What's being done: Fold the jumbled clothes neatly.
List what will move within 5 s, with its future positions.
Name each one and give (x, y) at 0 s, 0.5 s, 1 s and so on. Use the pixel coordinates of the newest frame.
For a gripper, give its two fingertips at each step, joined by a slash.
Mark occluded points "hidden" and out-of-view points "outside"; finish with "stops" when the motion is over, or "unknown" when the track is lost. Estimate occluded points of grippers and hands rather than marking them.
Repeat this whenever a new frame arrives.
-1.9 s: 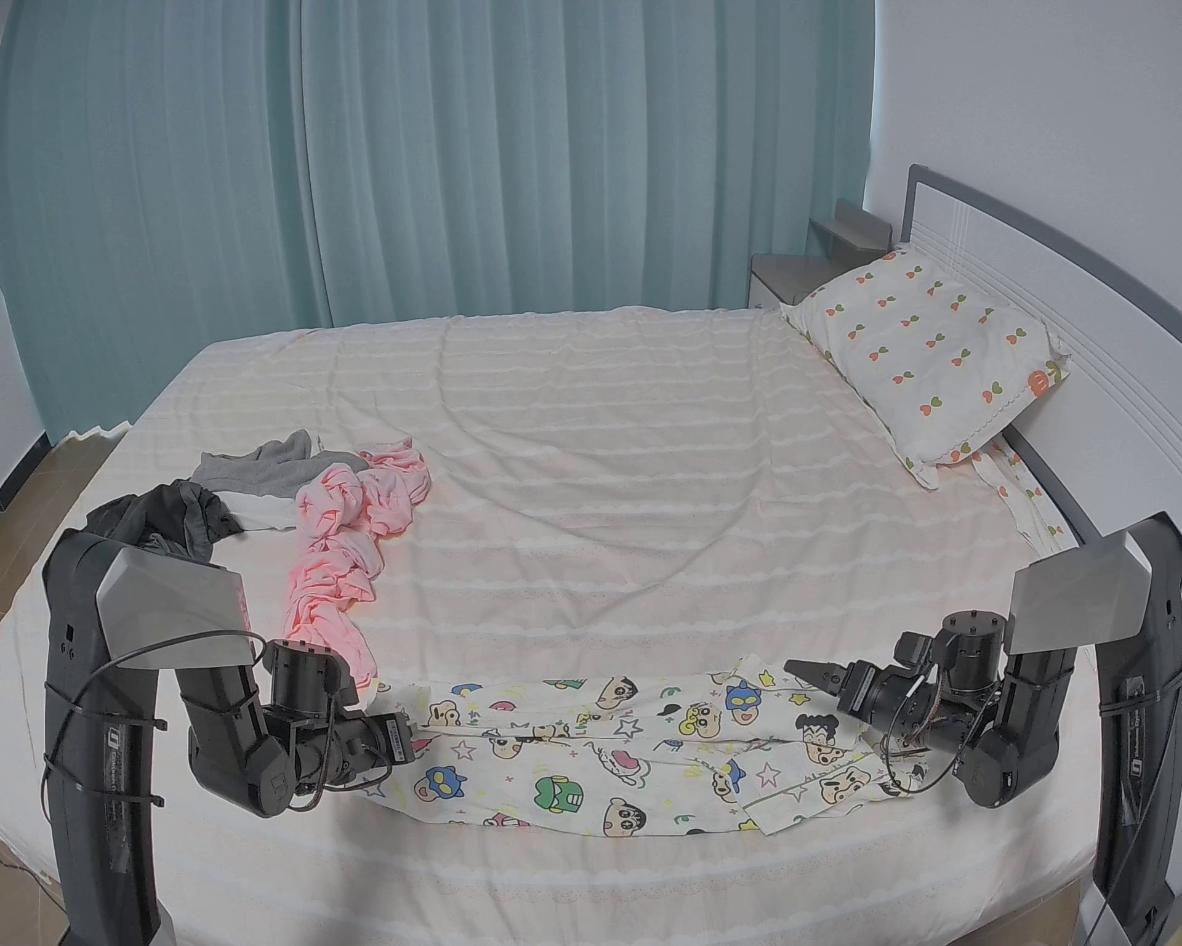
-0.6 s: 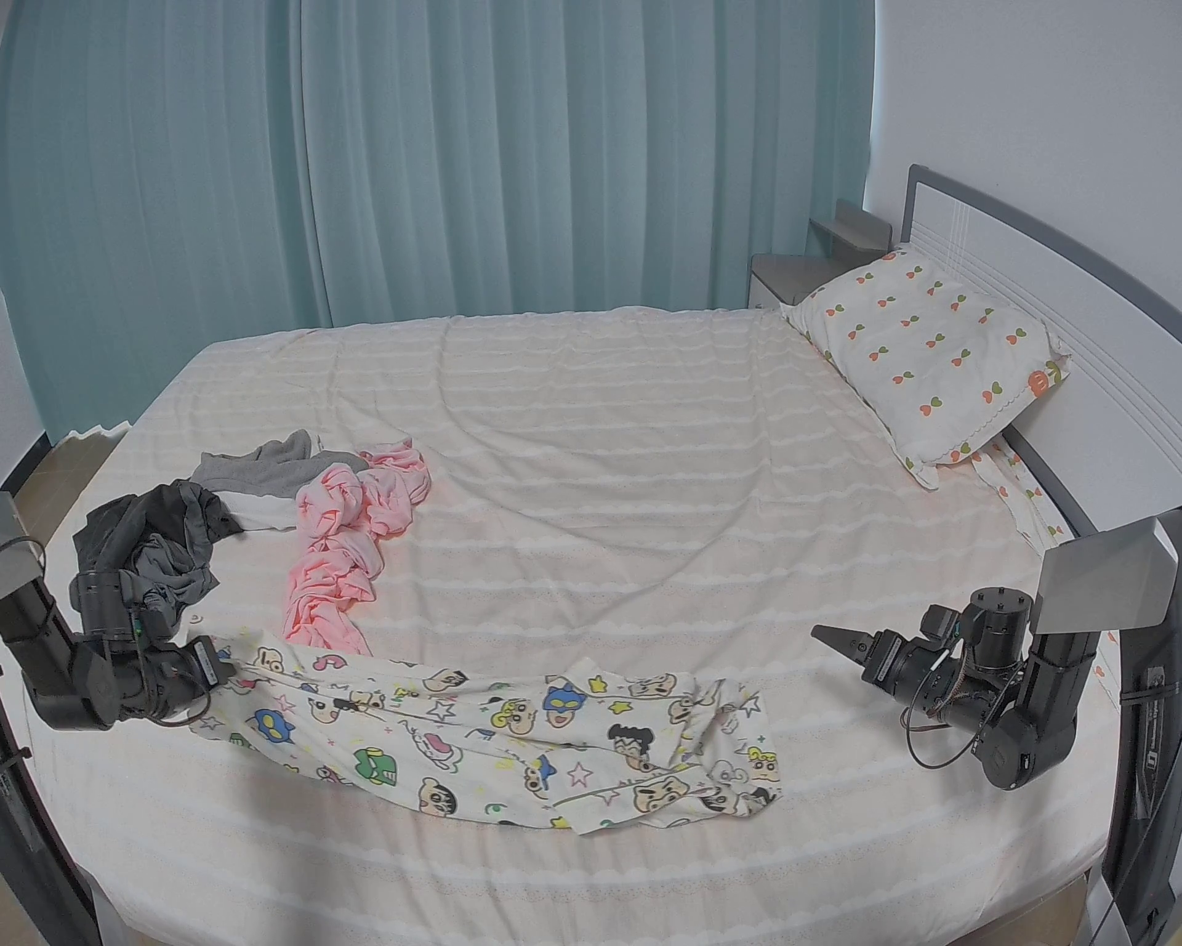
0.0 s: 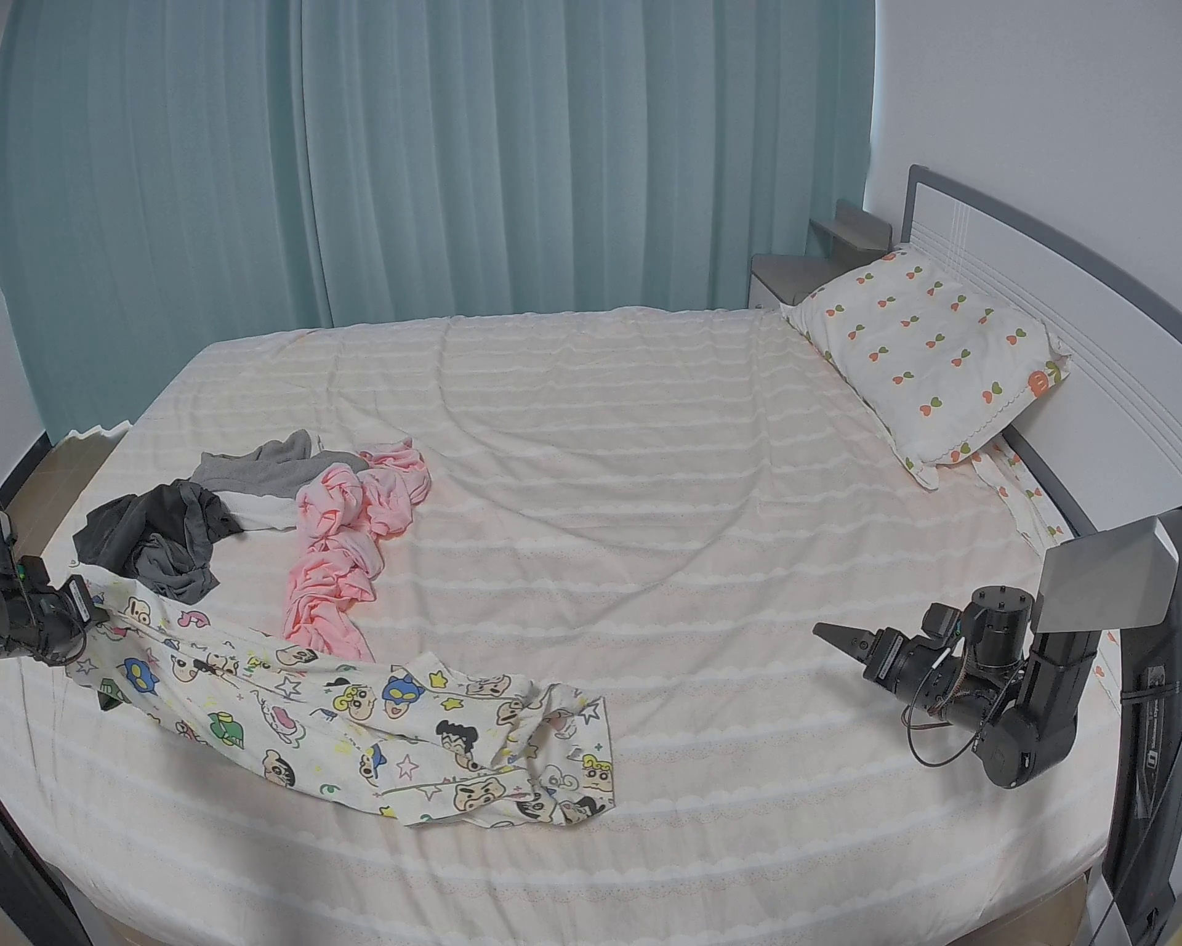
white cartoon-print garment: (351, 719) (368, 724) (428, 733) (456, 740) (468, 748) (469, 750) (472, 745) (484, 723) (499, 719) (565, 722) (631, 724)
robot's left gripper: (103, 615)/(105, 613) (208, 605)/(212, 604) (432, 654)/(438, 653) (513, 696)/(556, 687) (477, 679)/(563, 647) (406, 682)/(475, 631) (397, 721)/(451, 664) (403, 745)/(451, 692) (395, 755)/(442, 702) (392, 752)/(438, 698) (387, 747)/(432, 693)
robot's right gripper: (819, 628)/(859, 655) (819, 628)/(859, 655) (818, 629)/(858, 656) (814, 633)/(855, 660) (809, 642)/(851, 668) (799, 652)/(842, 676) (789, 663)/(833, 687) (783, 670)/(828, 692) (782, 670)/(827, 693) (767, 658)/(813, 678) (717, 643)/(769, 657)

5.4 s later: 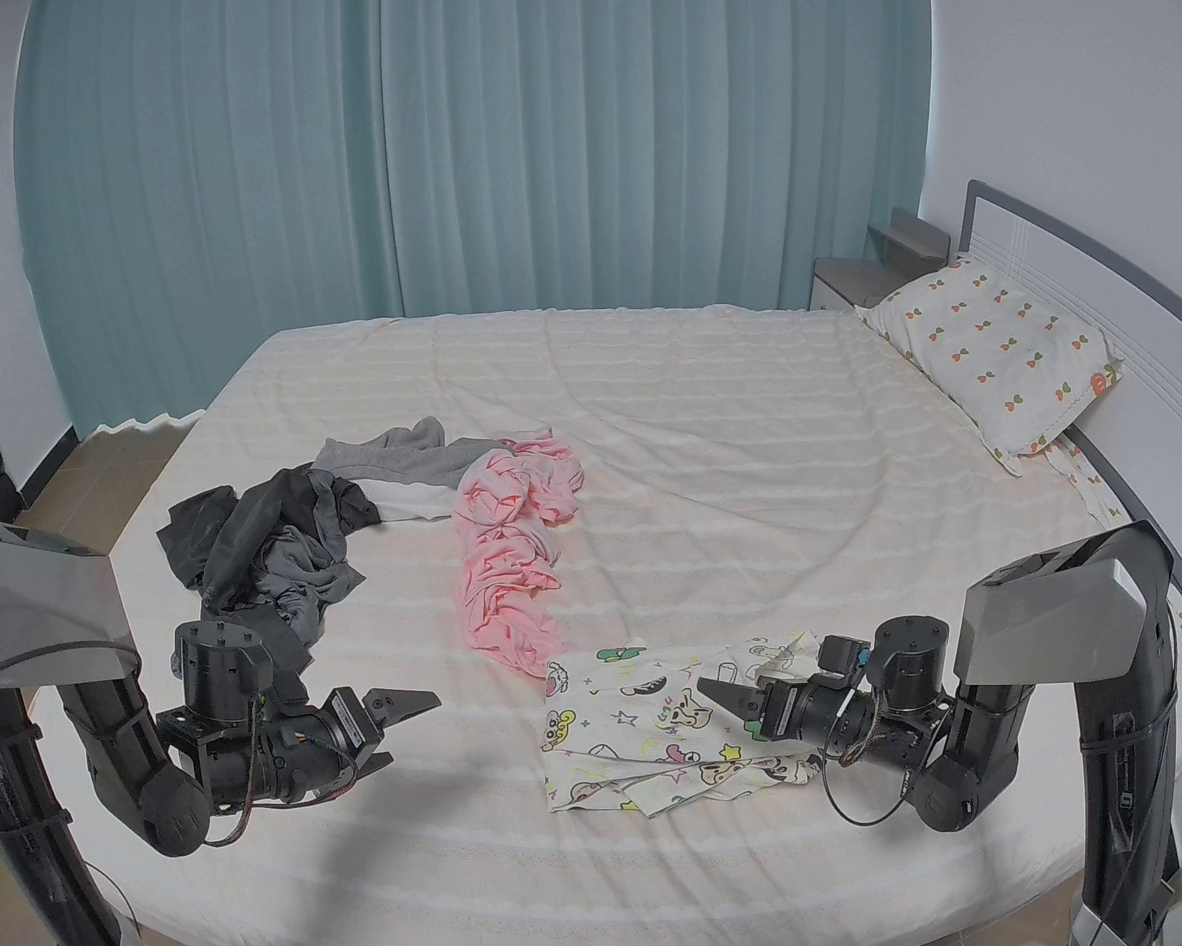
robot's right gripper: (707, 682)/(765, 681) (763, 703)/(766, 702) (801, 723)/(803, 723) (817, 756)/(819, 756) (809, 732)/(855, 722) (800, 650)/(844, 650) (767, 664)/(813, 664) (790, 654)/(792, 654) (802, 611)/(804, 612) (809, 615)/(810, 616) (799, 609)/(835, 634)

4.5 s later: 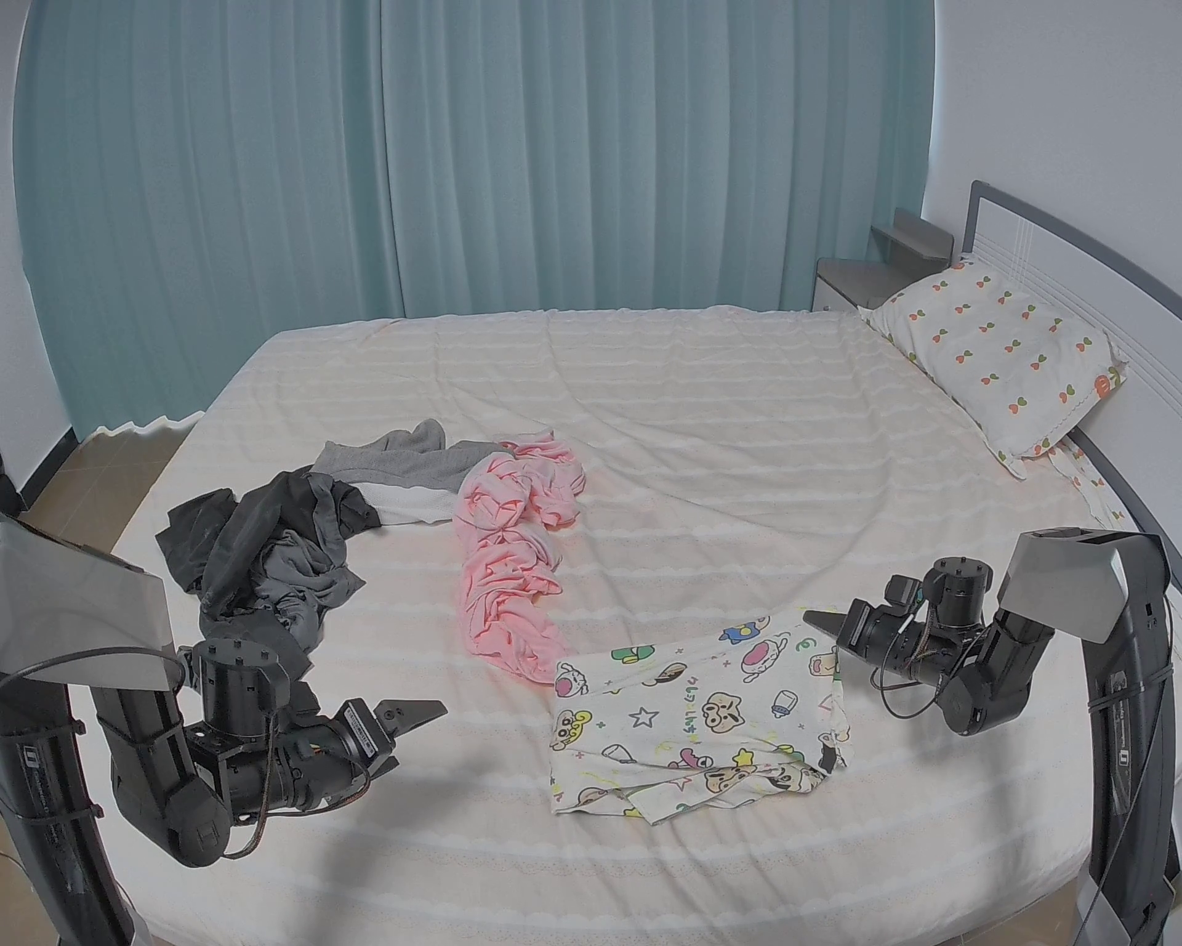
robot's left gripper: (395, 760)/(441, 711) (395, 761)/(441, 711) (395, 762)/(441, 712) (395, 762)/(441, 713) (395, 762)/(441, 713) (395, 762)/(441, 713) (396, 764)/(443, 715) (397, 764)/(444, 715) (425, 752)/(482, 709) (488, 757)/(562, 744) (535, 737)/(611, 725)
robot's right gripper: (809, 615)/(810, 616) (799, 609)/(835, 634) (818, 673)/(860, 692) (786, 742)/(832, 743) (773, 752)/(817, 751) (808, 755)/(810, 755) (822, 758)/(824, 758) (808, 755)/(846, 754) (815, 734)/(858, 735) (808, 732)/(853, 731) (797, 735)/(843, 731)

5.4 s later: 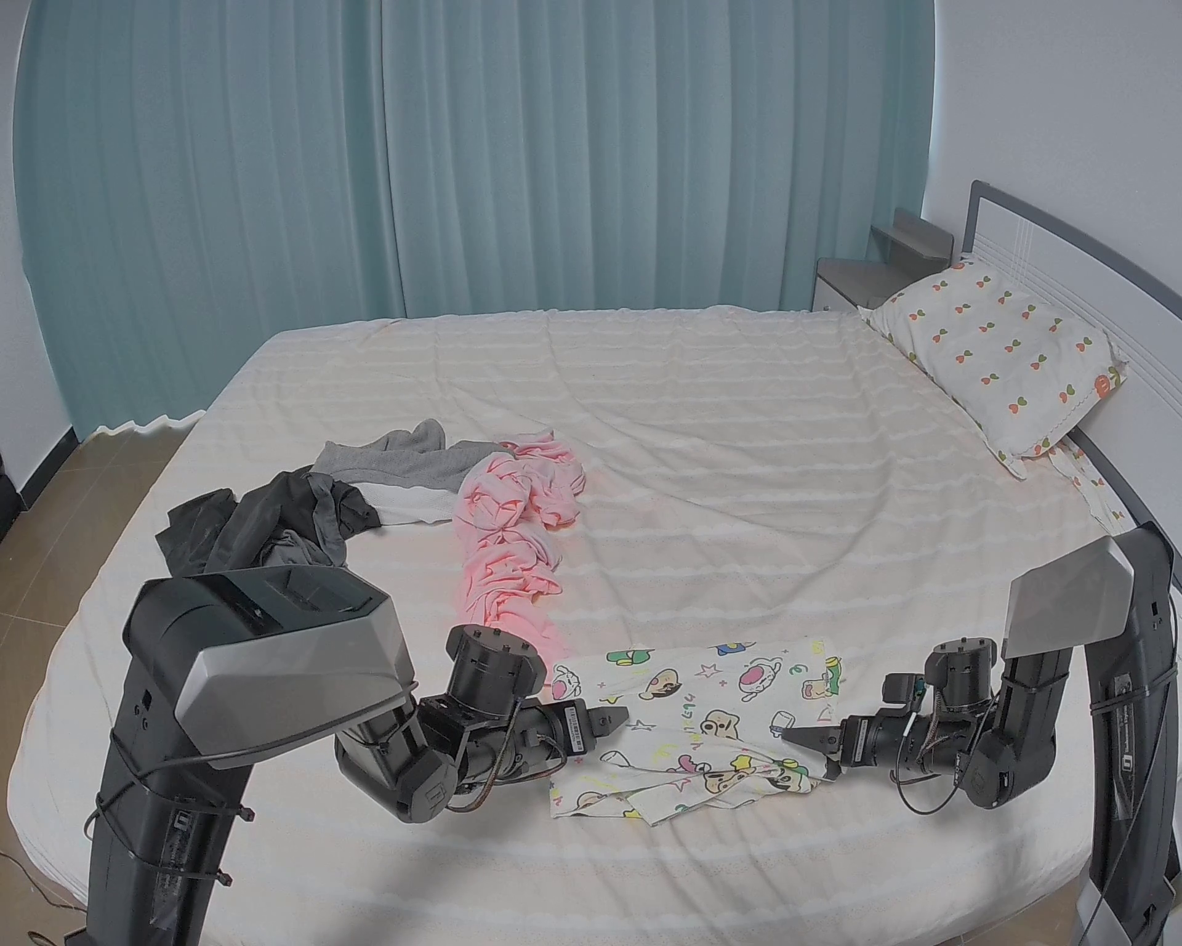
white cartoon-print garment: (694, 730) (691, 729) (688, 728) (693, 724) (700, 727) (704, 729) (706, 730) (710, 725) (718, 719) (717, 723) (711, 736)
robot's left gripper: (545, 726)/(620, 714) (571, 726)/(612, 720) (582, 724)/(589, 723) (591, 703)/(597, 701) (606, 703)/(614, 701) (607, 709)/(614, 707) (605, 708)/(612, 706) (613, 701)/(620, 698) (618, 697)/(625, 695) (618, 697)/(625, 695) (603, 710)/(610, 707)
robot's right gripper: (783, 730)/(832, 731) (755, 741)/(793, 745) (754, 703)/(758, 704) (772, 702)/(776, 702) (783, 703)/(786, 704) (788, 702)/(792, 703) (788, 702)/(792, 703) (790, 696)/(794, 697) (803, 687)/(807, 687) (804, 689)/(807, 690) (790, 718)/(794, 718)

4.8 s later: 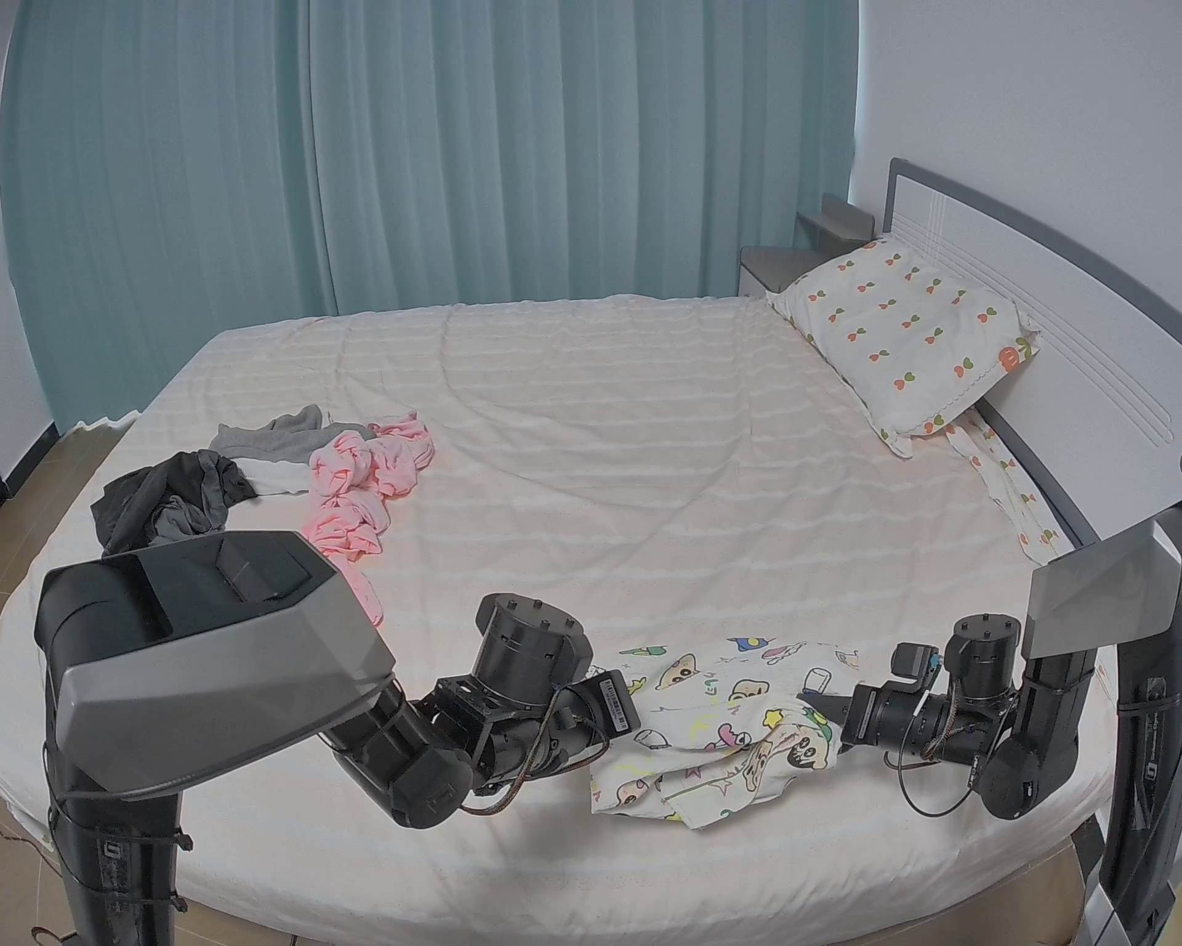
white cartoon-print garment: (717, 726) (702, 752) (698, 763) stops
robot's left gripper: (611, 704)/(618, 701) (595, 730)/(602, 728) (536, 756)/(616, 726) (484, 796)/(572, 807) (480, 782)/(567, 775) (490, 725)/(571, 691) (524, 737)/(605, 709) (546, 739)/(594, 731) (573, 702)/(577, 701) (518, 737)/(586, 722) (418, 633)/(492, 595)
robot's right gripper: (798, 701)/(801, 701) (787, 732)/(791, 732) (771, 766)/(823, 758) (800, 790)/(858, 773) (824, 780)/(882, 761) (828, 723)/(883, 704) (825, 715)/(880, 700) (822, 714)/(877, 699) (820, 715)/(874, 700) (820, 708)/(874, 693) (883, 582)/(935, 582)

